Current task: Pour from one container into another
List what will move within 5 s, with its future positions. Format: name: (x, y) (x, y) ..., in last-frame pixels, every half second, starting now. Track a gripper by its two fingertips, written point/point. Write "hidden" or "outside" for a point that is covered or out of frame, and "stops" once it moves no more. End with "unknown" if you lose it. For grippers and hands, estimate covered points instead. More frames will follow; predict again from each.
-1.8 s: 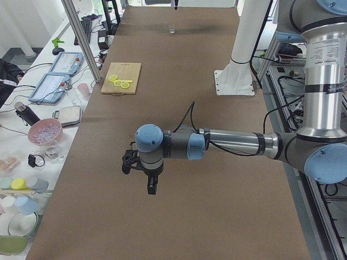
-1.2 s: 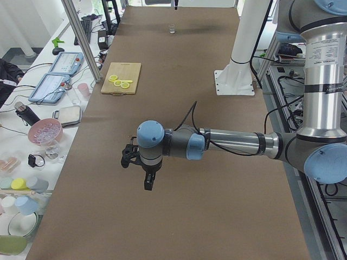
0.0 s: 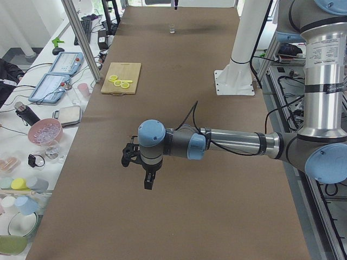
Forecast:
robot's left gripper: (150, 186)/(155, 166) (150, 185)/(154, 166) (147, 182)/(150, 163) (143, 177)/(146, 157) (137, 159)/(138, 141) (136, 140)/(136, 124) (135, 124)/(134, 110) (131, 118)/(130, 104) (133, 115)/(133, 102) (140, 116)/(140, 103) (151, 123)/(150, 111)

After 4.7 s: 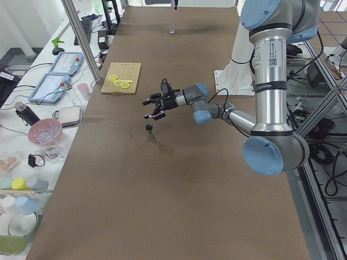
robot's left gripper: (144, 117)/(143, 105) (154, 128)/(153, 115) (156, 136)/(153, 124) (154, 138)/(152, 126) (149, 139)/(146, 128) (146, 139)/(143, 128) (145, 138)/(143, 130) stops
robot's right gripper: (176, 10)/(176, 6) (176, 10)/(176, 6) (176, 10)/(176, 6) (176, 10)/(176, 6) (176, 10)/(176, 6) (175, 11)/(174, 7) (173, 15)/(172, 11) (170, 19)/(168, 15) (171, 23)/(169, 19) (174, 21)/(172, 16) (175, 21)/(173, 16)

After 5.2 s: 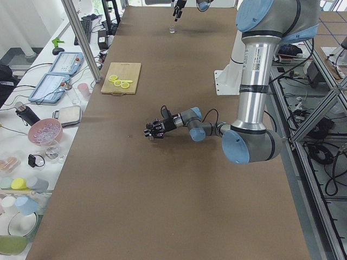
metal jigger: (150, 132) (149, 126) (149, 120) (149, 115) (151, 106) (153, 98) (155, 88) (156, 78) (160, 69) (161, 65) (163, 61)
robot's left gripper: (145, 136)/(145, 132) (145, 134)/(145, 132) (145, 127)/(145, 125) (145, 120)/(145, 118) (146, 112)/(146, 110) (148, 102)/(149, 101) (150, 91)/(151, 89) (152, 80)/(153, 79) (155, 72)/(157, 71) (157, 68)/(159, 67) (159, 63)/(162, 62)
robot's right gripper: (176, 22)/(174, 17) (177, 25)/(175, 19) (178, 25)/(177, 20) (178, 25)/(177, 20) (177, 28)/(176, 23) (176, 31)/(175, 26) (175, 33)/(174, 28) (174, 33)/(173, 27) stops

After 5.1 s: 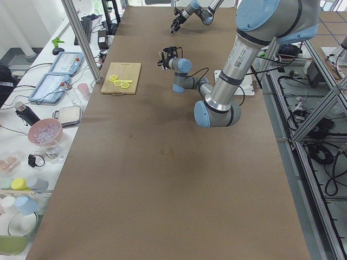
small clear glass cup: (172, 29) (172, 29) (171, 29) (170, 29) (167, 29) (162, 30) (161, 33) (162, 36) (165, 38) (167, 39) (168, 40)
robot's left gripper: (160, 62)/(162, 61) (162, 58)/(165, 57) (163, 56)/(165, 56) (163, 56)/(165, 55) (163, 55)/(165, 55) (163, 56)/(165, 55) (163, 56)/(166, 56) (164, 56)/(167, 56) (165, 58)/(168, 58) stops
robot's right gripper: (172, 33)/(171, 28) (171, 33)/(171, 29) (171, 33)/(171, 30) (172, 34)/(170, 31) (168, 33)/(166, 30) (163, 34)/(161, 31) (162, 40)/(159, 37) (165, 41)/(161, 38) (167, 42)/(163, 40) (170, 44)/(165, 43) (172, 45)/(167, 44)

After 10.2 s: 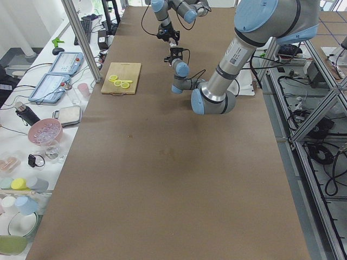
metal jigger: hidden hidden hidden hidden hidden (170, 52) (166, 56) (161, 64) (155, 72) (150, 79) (145, 86)
small clear glass cup: (172, 43) (172, 40) (171, 37) (170, 35) (167, 30) (164, 28) (163, 31) (164, 33) (165, 34) stops
robot's left gripper: (170, 57)/(172, 57) (170, 57)/(172, 57) (170, 57)/(172, 57) (170, 54)/(173, 54) (169, 52)/(172, 52) (168, 54)/(171, 54) (165, 56)/(167, 56) (161, 61)/(163, 60) (153, 71)/(156, 70) (144, 82)/(146, 80) (140, 90)/(142, 88)
robot's right gripper: (178, 45)/(172, 45) (178, 44)/(172, 44) (177, 43)/(171, 44) (174, 39)/(169, 38) (169, 33)/(165, 31) (167, 33)/(163, 31) (165, 36)/(162, 34) (166, 37)/(163, 35) (167, 39)/(164, 37) stops

